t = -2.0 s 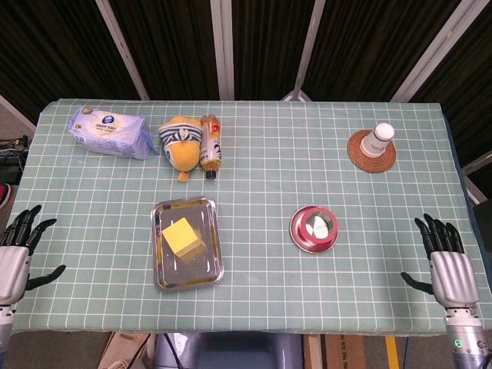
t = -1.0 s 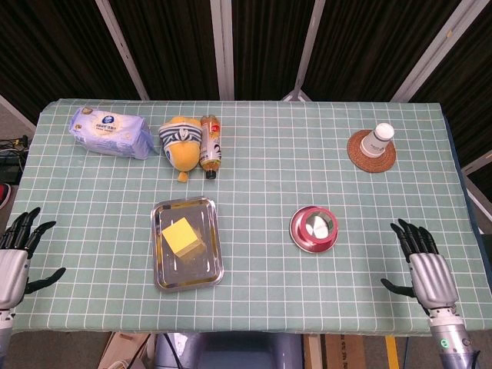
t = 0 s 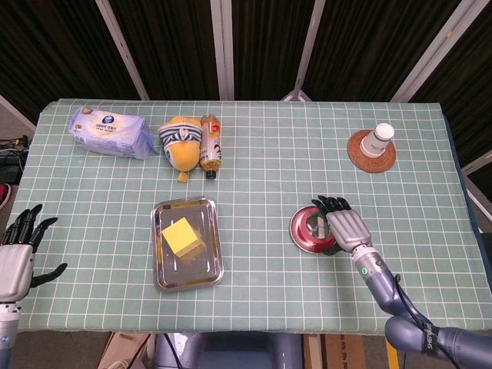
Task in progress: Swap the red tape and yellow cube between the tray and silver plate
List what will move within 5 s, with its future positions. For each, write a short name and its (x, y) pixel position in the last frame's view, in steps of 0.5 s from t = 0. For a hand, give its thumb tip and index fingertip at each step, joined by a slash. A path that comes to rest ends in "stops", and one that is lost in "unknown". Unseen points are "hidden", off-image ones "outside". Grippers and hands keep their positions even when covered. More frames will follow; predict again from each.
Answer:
red tape roll: (318, 225) (318, 226) (312, 225) (274, 215) (259, 215) stops
yellow cube: (181, 237) (181, 237) (181, 237) (181, 237) (181, 237) (181, 237) (181, 237) (181, 237) (181, 238) (178, 240) (214, 251)
left robot hand: (66, 264)/(57, 219) (66, 263)/(57, 218) (68, 264)/(58, 219) (64, 262)/(54, 217) (61, 260)/(50, 214) (78, 264)/(74, 217) (132, 262)/(144, 216) (171, 258)/(190, 216) (176, 259)/(198, 222) (179, 256)/(193, 230) (214, 266)/(228, 244)
right robot hand: (323, 251)/(312, 201) (321, 250)/(309, 204) (317, 246)/(304, 206) (276, 234)/(265, 194) (263, 233)/(247, 187) (309, 239)/(295, 185) (365, 274)/(365, 218) (390, 289)/(400, 233) (391, 286)/(405, 231) (390, 284)/(406, 229) (395, 282)/(413, 227)

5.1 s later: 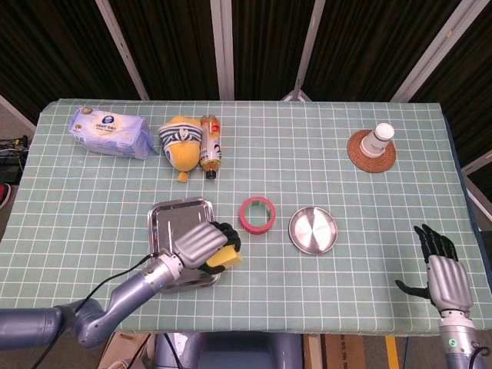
red tape roll: (257, 215) (257, 215) (257, 215) (257, 215) (257, 215) (257, 215) (258, 221) (255, 214) (183, 234) (177, 238) (178, 238)
yellow cube: (223, 254) (255, 260) stops
left robot hand: (223, 268)/(238, 248) (253, 278)/(271, 256) (249, 271)/(276, 237) (249, 235)/(269, 197) (254, 236)/(270, 199) (261, 238)/(277, 202) (261, 242)/(277, 207) (258, 234)/(272, 202) (183, 253)/(200, 219) (174, 258)/(193, 221) (161, 258)/(180, 216)
right robot hand: (396, 281)/(414, 227) (401, 281)/(421, 226) (403, 280)/(424, 226) (406, 280)/(428, 227) (408, 279)/(429, 226) (407, 278)/(429, 225) (408, 278)/(430, 225) (407, 277)/(431, 224) (404, 278)/(427, 224) (403, 277)/(426, 224) (389, 279)/(405, 225)

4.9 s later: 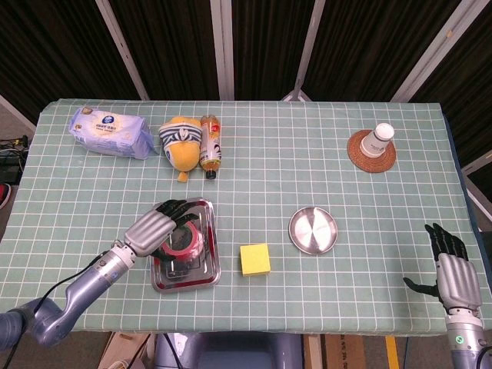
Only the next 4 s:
yellow cube: (255, 259) (255, 259) (255, 259) (255, 259) (258, 264) (289, 231) (315, 226) stops
left robot hand: (174, 258)/(198, 218) (110, 258)/(108, 211) (96, 263)/(90, 215) (93, 259)/(84, 212) (94, 260)/(85, 214) (95, 261)/(87, 217) (93, 261)/(85, 217) (91, 258)/(85, 215) (86, 265)/(80, 221)
right robot hand: (404, 278)/(425, 225) (332, 280)/(322, 222) (268, 302)/(238, 254) (258, 291)/(231, 244) (255, 280)/(238, 246) (284, 248)/(272, 211) (311, 240)/(300, 206) (326, 239)/(316, 191) (376, 257)/(382, 203)

